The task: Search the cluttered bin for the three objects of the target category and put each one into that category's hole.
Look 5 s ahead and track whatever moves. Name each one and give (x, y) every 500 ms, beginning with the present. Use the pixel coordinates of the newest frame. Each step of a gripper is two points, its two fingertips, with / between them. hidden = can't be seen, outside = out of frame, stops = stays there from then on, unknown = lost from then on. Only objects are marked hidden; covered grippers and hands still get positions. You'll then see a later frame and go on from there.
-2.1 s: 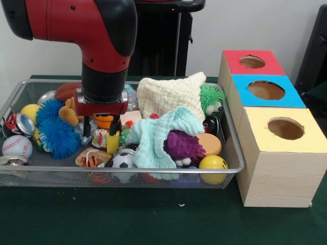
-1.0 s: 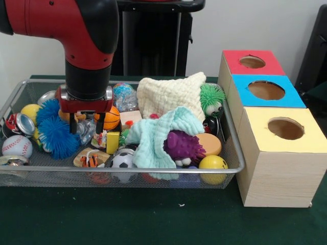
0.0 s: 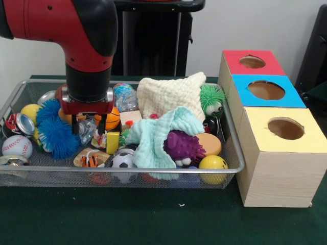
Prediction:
crumpled polka-dot paper: (100, 138) (101, 139) (103, 141) (106, 141) (106, 139) (109, 126) (114, 95) (127, 66) (164, 62) (209, 70) (234, 70)
small orange basketball: (107, 117) (108, 117) (110, 117) (112, 118) (112, 118) (116, 107) (134, 100) (158, 115) stops
yellow block: (113, 142) (115, 142) (120, 141) (123, 141) (122, 143) (122, 143) (118, 143) stops
gripper: (96, 135)/(77, 136) (100, 139)/(82, 140) (106, 143)/(88, 145) (111, 145)/(94, 147) (106, 147)/(106, 147) (109, 132)/(109, 132) (113, 96)/(113, 96) (128, 70)/(128, 70) (171, 68)/(171, 68) (224, 78)/(224, 78) (246, 73)/(246, 73)

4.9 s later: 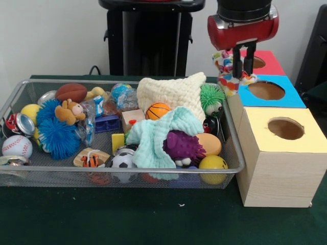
crumpled polka-dot paper: (233, 71) (236, 66) (242, 64) (272, 59) (295, 57) (292, 70) (275, 89) (265, 94) (278, 94) (295, 96) (295, 103)
gripper: (238, 77)/(238, 77) (244, 71)/(244, 71) (248, 69)/(248, 69) (278, 63)/(278, 63) (307, 57)/(307, 57) (304, 67)/(304, 67) (287, 88)/(287, 88) (273, 96)/(273, 96) (284, 95)/(284, 95) (303, 95)/(303, 95) (306, 101)/(306, 101)

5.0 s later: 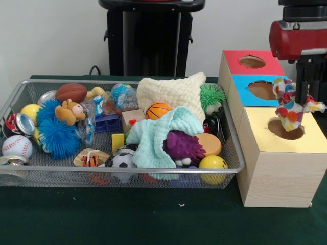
crumpled polka-dot paper: (295, 104) (284, 115) (277, 116) (280, 114) (288, 111) (294, 110) (293, 114) (292, 118) (293, 119) stops
gripper: (305, 103)/(305, 103) (294, 115)/(294, 115) (283, 118)/(283, 118) (284, 116)/(284, 116) (295, 112)/(295, 112) (301, 111)/(301, 111) (300, 117)/(300, 117) (296, 125)/(296, 125) (307, 126)/(283, 128) (305, 127)/(281, 129) (306, 123)/(282, 125)

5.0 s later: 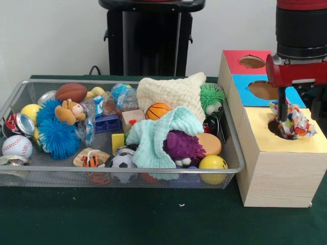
gripper: (308, 121)/(284, 122) (312, 107)/(288, 109) (286, 102)/(263, 102) (282, 96)/(259, 96) (293, 85)/(271, 85) (296, 78)/(296, 78) (304, 79)/(304, 79) (296, 90)/(296, 90) (294, 94)/(294, 94) (301, 96)/(301, 96) (305, 103)/(305, 103)

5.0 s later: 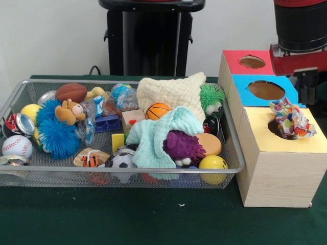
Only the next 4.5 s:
crumpled polka-dot paper: (293, 120) (293, 120) (293, 120) (293, 120) (293, 120) (293, 120) (292, 120) (290, 120) (288, 123) (286, 126)
gripper: (306, 104)/(306, 104) (310, 110)/(310, 110) (308, 112)/(308, 112) (307, 114)/(307, 114) (306, 111)/(306, 111) (303, 112)/(303, 112) (297, 117)/(297, 117) (294, 118)/(294, 118) (292, 122)/(292, 122) (284, 131)/(284, 131)

